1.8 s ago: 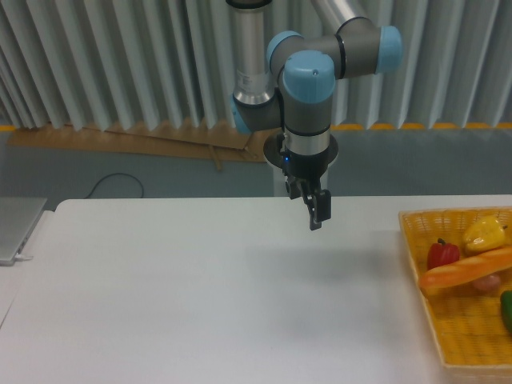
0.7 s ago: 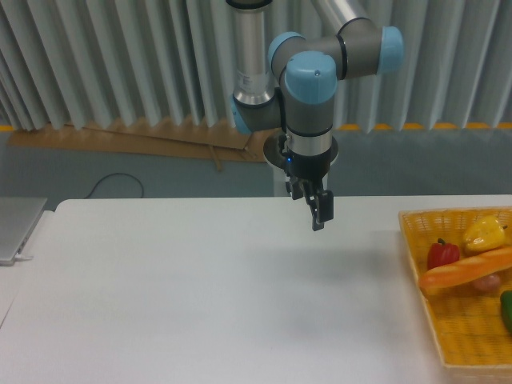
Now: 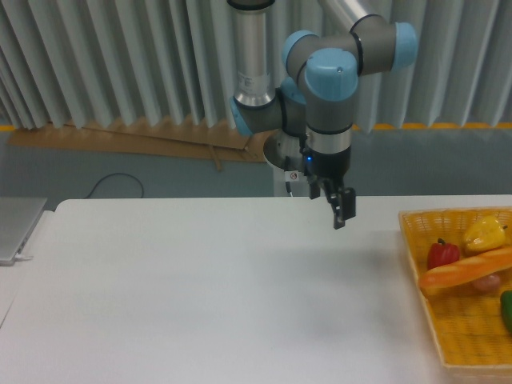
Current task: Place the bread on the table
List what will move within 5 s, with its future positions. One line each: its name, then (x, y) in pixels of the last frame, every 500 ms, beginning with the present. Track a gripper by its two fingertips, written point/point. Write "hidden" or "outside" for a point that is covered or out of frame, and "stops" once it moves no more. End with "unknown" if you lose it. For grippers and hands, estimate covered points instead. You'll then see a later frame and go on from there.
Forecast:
gripper: (336, 226)/(314, 198) (367, 222)/(342, 195) (375, 221)/(349, 194) (396, 221)/(366, 195) (426, 229)/(395, 203) (455, 248)/(420, 221) (483, 271)/(445, 245) (485, 284)/(449, 256) (484, 286)/(449, 258) (479, 289)/(444, 261) (472, 290)/(444, 267)

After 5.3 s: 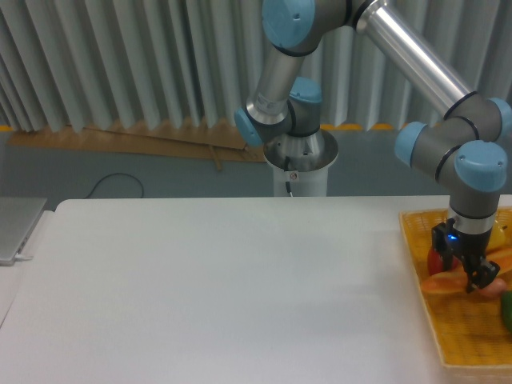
long baguette bread: (470, 274) (472, 274) (472, 273) (469, 266) (454, 259) (439, 252) (410, 243) (370, 236) (332, 236) (296, 238) (270, 248)
yellow bell pepper: (484, 236) (489, 234) (490, 234) (486, 234) (474, 233) (463, 232) (457, 234) stops
gripper: (470, 288)/(447, 269) (467, 282)/(456, 273) (468, 281)/(457, 272) (466, 271)/(455, 262) (448, 260)/(437, 251) (434, 253)/(423, 243) (400, 243)/(389, 234) (363, 241)/(352, 232) (324, 234)/(314, 225) (291, 236)/(281, 227) (263, 247)/(253, 238)

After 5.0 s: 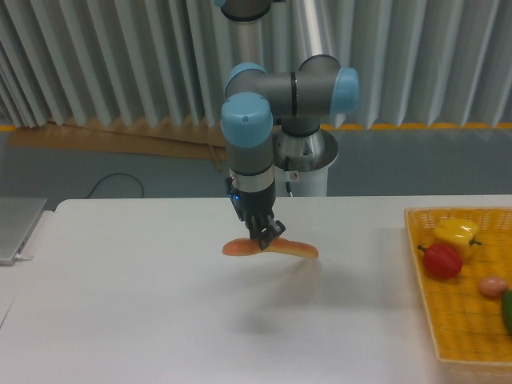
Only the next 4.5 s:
long baguette bread: (270, 248) (267, 251) (256, 267) (245, 283) (234, 299) stops
gripper: (263, 247)/(253, 238) (264, 251)/(252, 239) (271, 255)/(244, 229) (275, 241)/(251, 215) (270, 218)/(253, 190) (272, 208)/(258, 179) (279, 195)/(263, 167) (255, 197)/(240, 169) (254, 197)/(243, 168) (256, 198)/(249, 169)

